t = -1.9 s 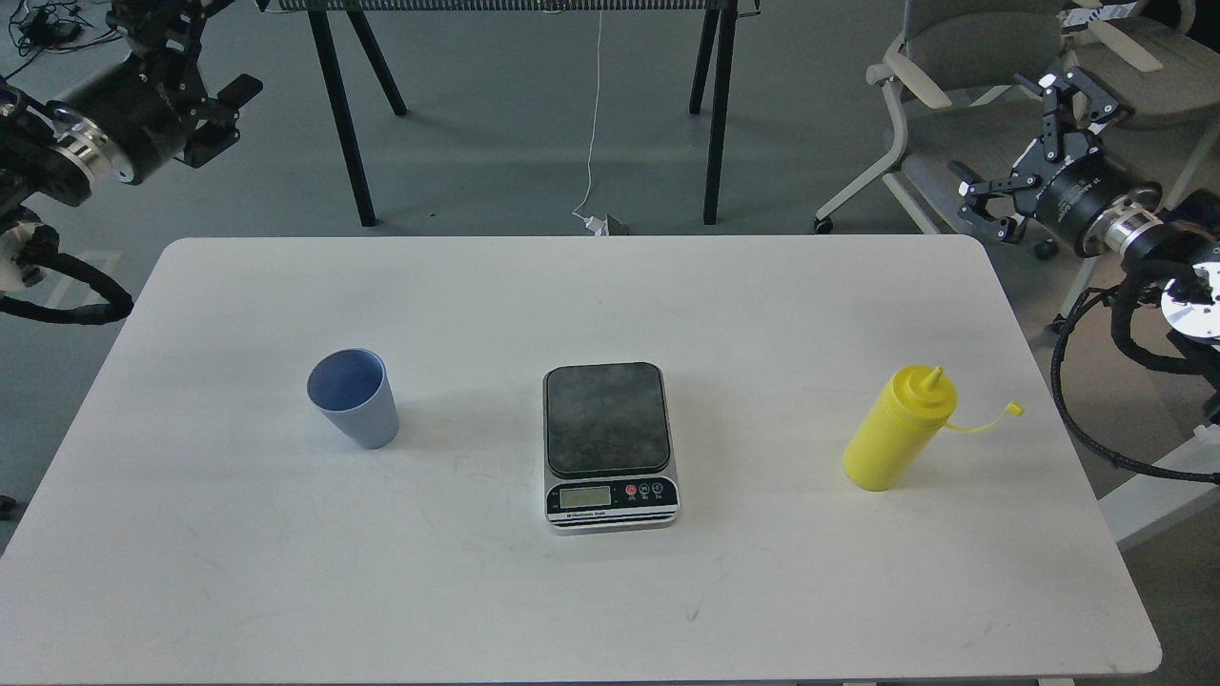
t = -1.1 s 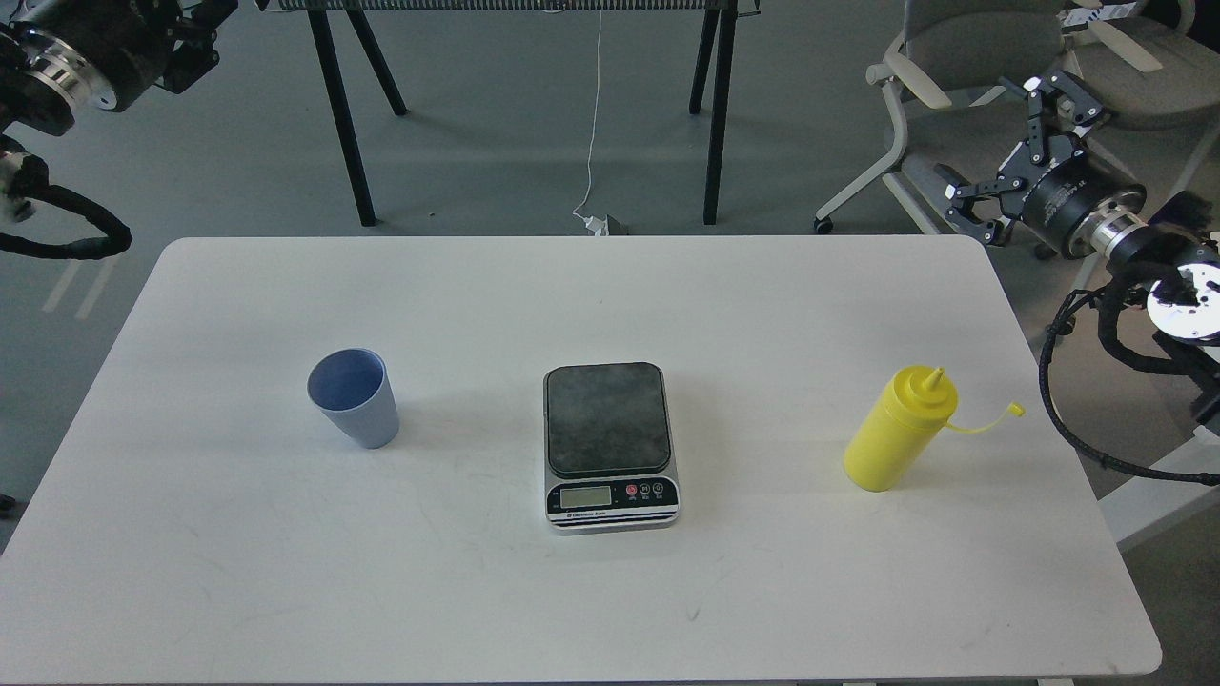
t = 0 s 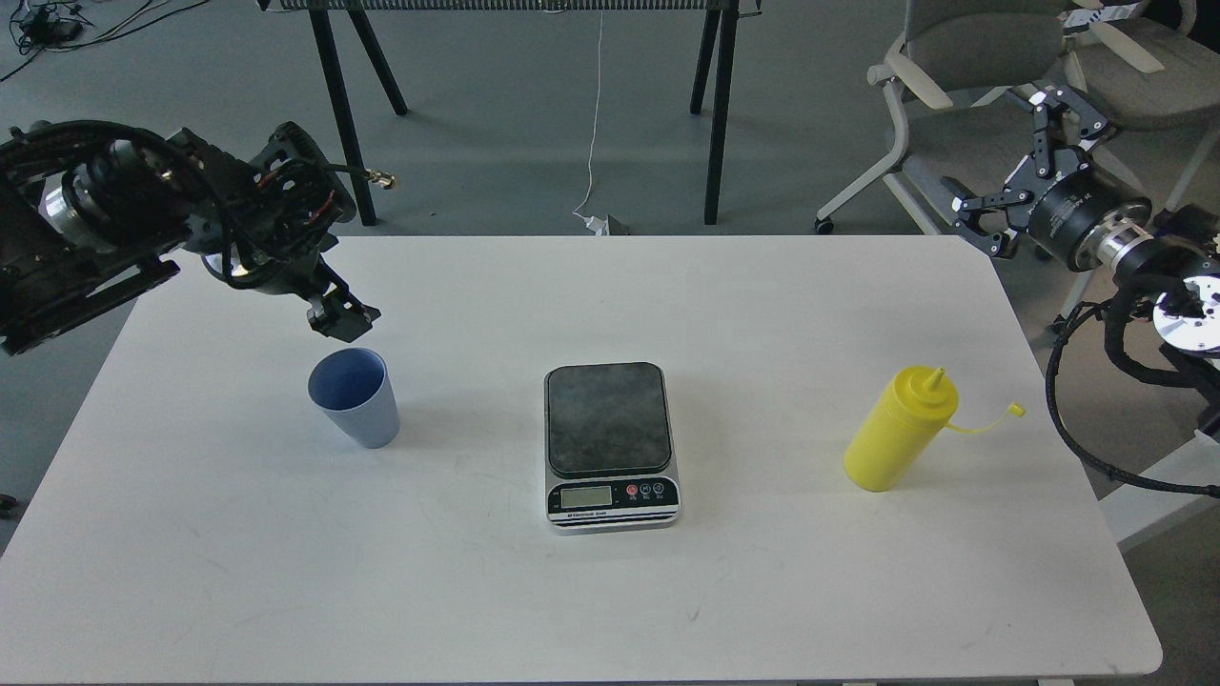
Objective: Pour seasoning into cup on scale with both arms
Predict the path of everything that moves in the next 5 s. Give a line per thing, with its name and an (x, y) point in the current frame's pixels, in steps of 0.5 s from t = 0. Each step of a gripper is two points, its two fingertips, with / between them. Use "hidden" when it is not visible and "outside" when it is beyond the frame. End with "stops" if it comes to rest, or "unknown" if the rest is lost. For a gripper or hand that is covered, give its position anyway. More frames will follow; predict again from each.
blue plastic cup: (355, 398) (355, 398) (355, 398) (355, 398) (355, 398) (357, 401) (376, 393) (454, 387) (552, 384) (601, 389) (604, 392)
robot's left gripper: (372, 317)/(335, 249) (362, 356)/(326, 292) (363, 378)/(329, 320) (350, 387)/(317, 334) (372, 380)/(347, 349) (372, 377)/(361, 363) (371, 366)/(369, 365) (474, 233)/(472, 231) (588, 350)/(586, 347) (594, 361)/(592, 358) (602, 372)/(587, 351)
robot's right gripper: (1009, 93)/(948, 172) (1002, 99)/(942, 177) (1001, 106)/(942, 184) (1004, 113)/(944, 190) (1008, 125)/(949, 201) (1011, 131)/(952, 206) (1008, 141)/(950, 215) stops

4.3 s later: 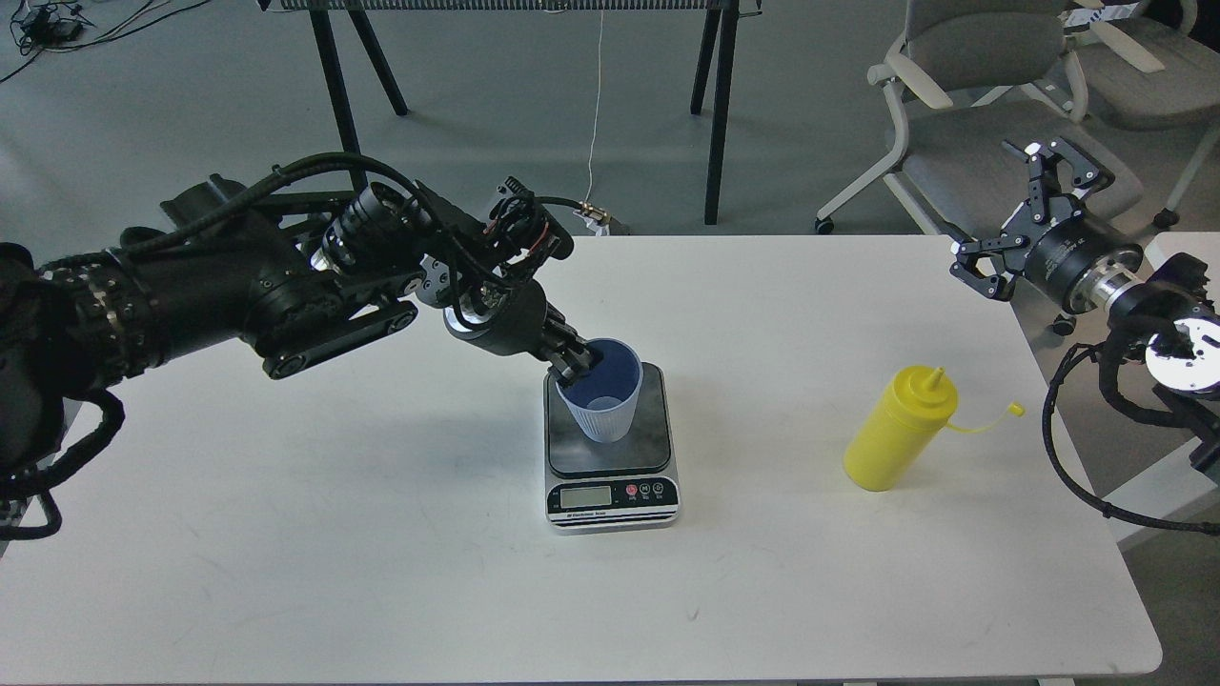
robot's left gripper: (594, 359)/(591, 356) (591, 367)/(585, 359) (624, 377)/(584, 328) (642, 172)/(580, 144) outside/(333, 8) (296, 56)/(274, 117) (317, 123)/(293, 179) (319, 170)/(294, 223) (324, 192)/(300, 245) (324, 204)/(300, 256) (324, 217)/(299, 269)
robot's right gripper: (1006, 145)/(947, 218) (1011, 148)/(953, 221) (1012, 155)/(954, 227) (1034, 115)/(968, 190) outside/(998, 81) outside outside (1200, 377)/(1110, 367) (1051, 475)/(971, 479) (979, 484)/(903, 491) (970, 456)/(894, 465)

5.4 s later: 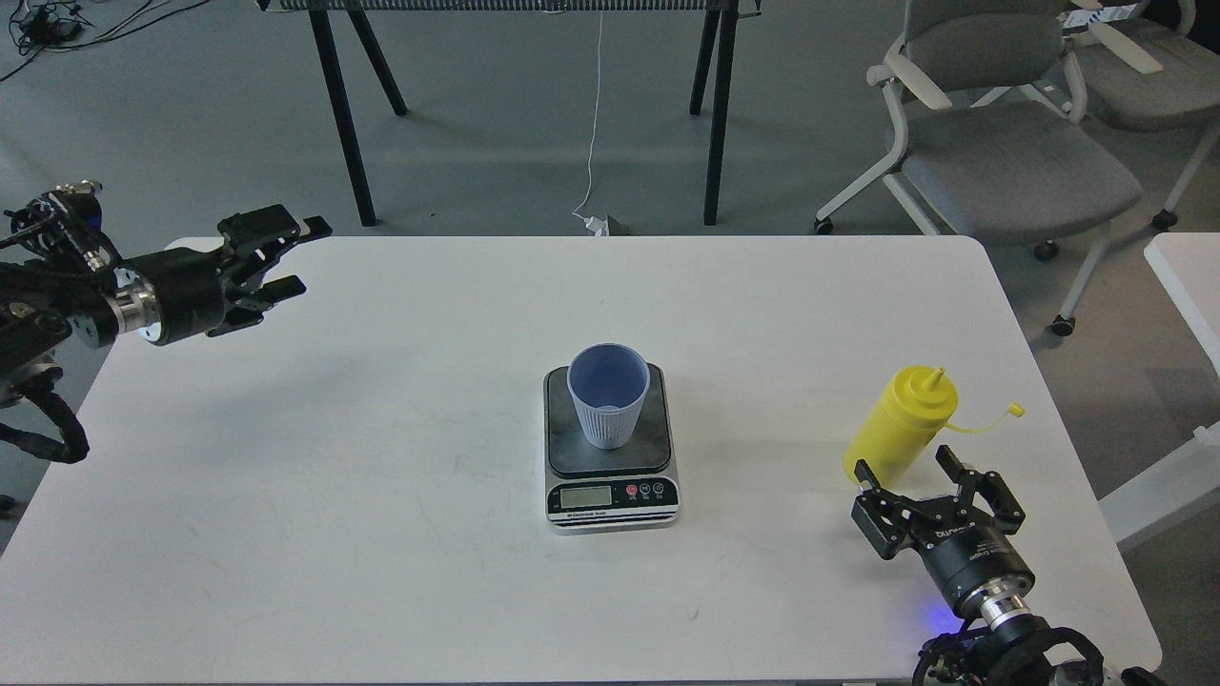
yellow squeeze bottle: (900, 429) (900, 429) (904, 403) (941, 204) (978, 4) (749, 82) (682, 192) (641, 227) (620, 211) (633, 126) hidden
robot's left gripper: (323, 227)/(298, 279) (323, 237)/(298, 289) (323, 247)/(298, 299) (322, 250)/(297, 301) (325, 254)/(300, 305) (335, 265)/(310, 316) (339, 267)/(314, 318) stops
robot's right gripper: (941, 447)/(866, 458) (938, 424)/(863, 436) (903, 400)/(855, 410) (892, 352)/(891, 353) outside (704, 71)/(705, 72) (654, 186)/(655, 187) (600, 226)/(601, 226) (588, 246)/(589, 246) (650, 31)/(651, 33) outside

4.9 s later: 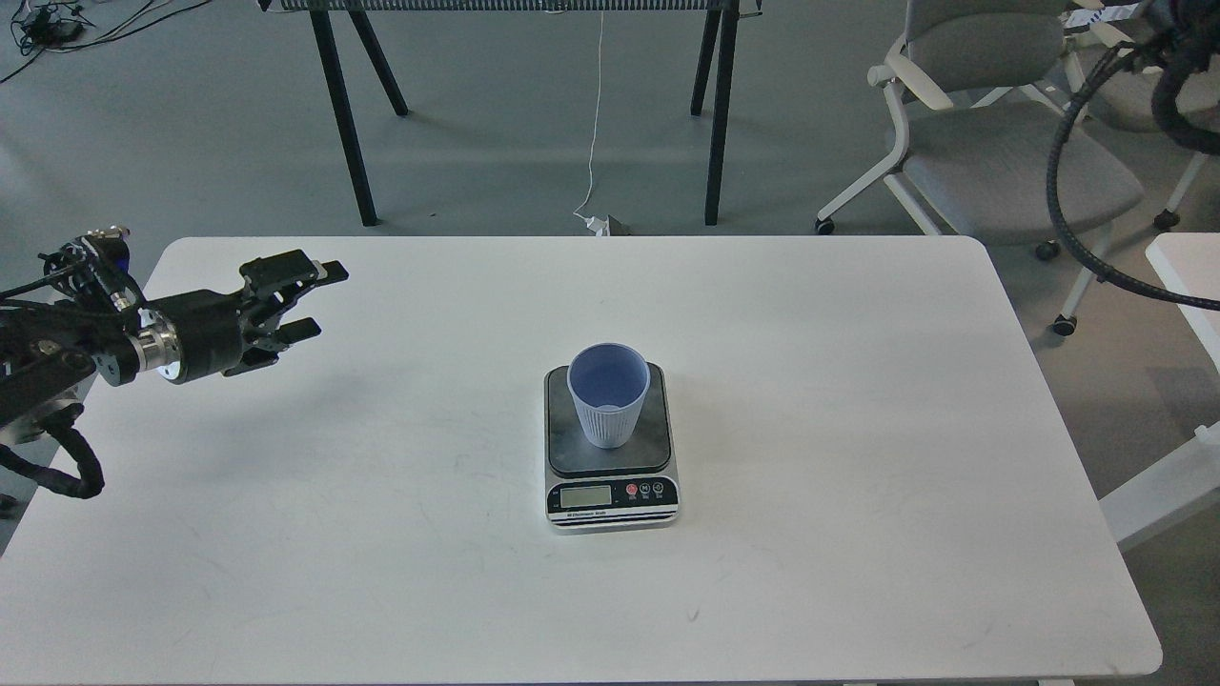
yellow squeeze bottle: hidden (1102, 219) (965, 350) (919, 392) (909, 402) (904, 410) stops
robot's left gripper: (339, 272)/(313, 322) (343, 284)/(316, 334) (344, 295)/(317, 345) (342, 312)/(315, 361) (342, 312)/(315, 362) (342, 313)/(315, 363) (341, 314)/(314, 364) (340, 318)/(313, 367) (338, 212)/(318, 266) (358, 56)/(356, 126) (350, 115)/(350, 182)
robot's right gripper: outside (1100, 173)/(1097, 173) (951, 326)/(948, 326) (904, 367)/(901, 367) (914, 376)/(870, 381) (930, 383)/(857, 391) (955, 419)/(879, 428) (1102, 452)/(1011, 466) outside/(1122, 190) (1121, 93)/(1019, 151) (1095, 116)/(999, 172)

